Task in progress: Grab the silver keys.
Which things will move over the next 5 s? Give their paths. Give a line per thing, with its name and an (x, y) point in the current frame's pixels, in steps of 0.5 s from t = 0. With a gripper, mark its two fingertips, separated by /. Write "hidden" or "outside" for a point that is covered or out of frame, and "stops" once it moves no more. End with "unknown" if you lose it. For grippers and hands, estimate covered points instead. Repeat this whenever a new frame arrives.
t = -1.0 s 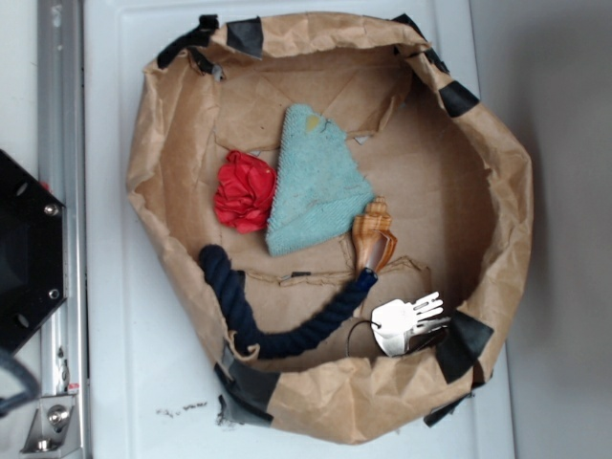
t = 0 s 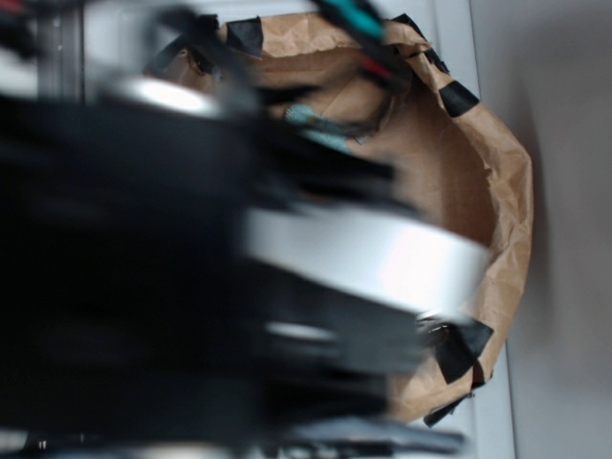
dark blue rope: hidden (277, 314) (277, 314) (277, 314) (277, 314) (278, 314) (282, 313) (289, 312) stops
black robot gripper: (292, 268)/(382, 296) (280, 200)/(356, 226) (264, 163)/(330, 189) (283, 216)/(346, 243) (295, 250)/(356, 276) (287, 255)/(348, 281) (278, 267)/(340, 291) (293, 271)/(353, 295) (316, 287)/(374, 311) (330, 297)/(387, 319) (345, 307)/(401, 327)

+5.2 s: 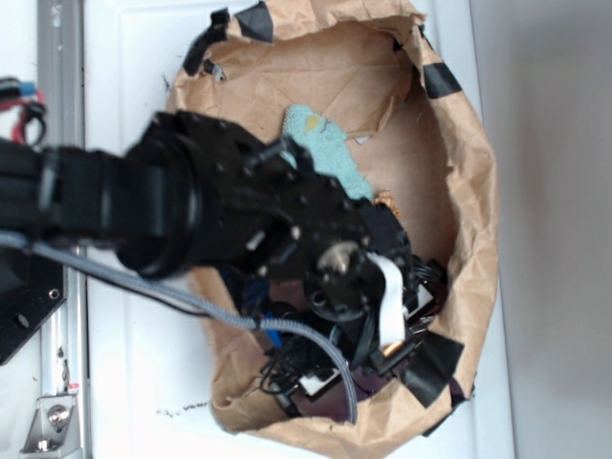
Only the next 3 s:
dark blue rope: (291, 312) (291, 312) (288, 312) (282, 314) (277, 314) stops
black robot gripper: (351, 311)/(406, 330) (355, 316)/(406, 333) (362, 320)/(399, 333) (370, 322)/(384, 328) (361, 306)/(376, 311) (350, 284)/(366, 289) (338, 263)/(356, 267)

